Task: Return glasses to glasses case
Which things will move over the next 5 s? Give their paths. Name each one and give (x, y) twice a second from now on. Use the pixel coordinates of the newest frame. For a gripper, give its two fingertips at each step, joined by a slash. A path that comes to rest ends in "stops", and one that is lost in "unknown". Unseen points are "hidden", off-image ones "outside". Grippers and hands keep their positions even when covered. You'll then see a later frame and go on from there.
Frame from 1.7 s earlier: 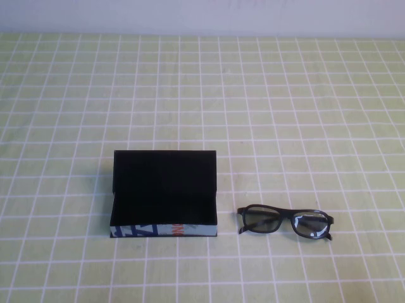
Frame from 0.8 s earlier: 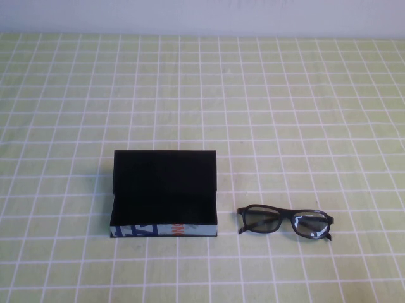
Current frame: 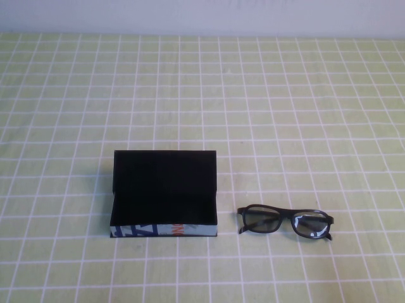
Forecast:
black-framed glasses: (285, 222) (285, 222) (285, 222) (285, 222) (285, 222) (285, 222) (286, 220) (286, 215) (255, 200) (216, 182) (169, 201)
robot's right gripper: outside outside (393, 245)/(393, 245) (305, 220)/(305, 220) (287, 224)/(288, 206) (281, 218)/(282, 197) (283, 223)/(283, 204) (283, 223)/(283, 208) (285, 214)/(285, 210) (215, 185)/(215, 180) (169, 208)/(169, 204)

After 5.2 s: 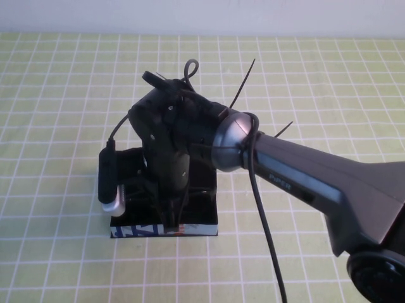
black-framed glasses: (166, 201) (164, 198) (165, 205) (165, 213) (166, 217) stops
robot's left gripper: outside outside outside outside outside outside outside outside outside (17, 265)/(17, 265) (135, 243)/(135, 243)
robot's right gripper: (168, 207)/(167, 202) (163, 203)/(163, 199) (163, 210)/(163, 205) (163, 219)/(163, 214) (163, 227)/(165, 206) (167, 190)/(170, 175) (195, 145)/(195, 145) (202, 133)/(202, 133) stops

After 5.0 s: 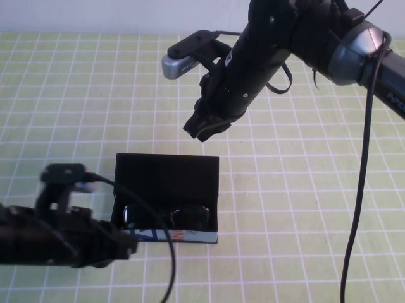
black glasses case: (165, 198) (166, 197) (167, 196) (167, 196) (166, 200) (165, 208) (165, 215) stops
robot's left gripper: (135, 243)/(135, 243) (152, 242)/(152, 242) (152, 239)/(152, 239) (152, 239)/(152, 239) (152, 239)/(152, 239) (147, 237)/(147, 237) (126, 231)/(126, 231) (14, 203)/(14, 203) outside stops
robot's right gripper: (200, 135)/(200, 135) (205, 132)/(205, 132) (194, 137)/(194, 137) (193, 154)/(193, 154) (184, 162)/(184, 162) (172, 191)/(172, 191) (180, 217)/(180, 217) (194, 166)/(194, 166) (287, 186)/(287, 186) (344, 236)/(344, 236) (363, 262)/(363, 262)

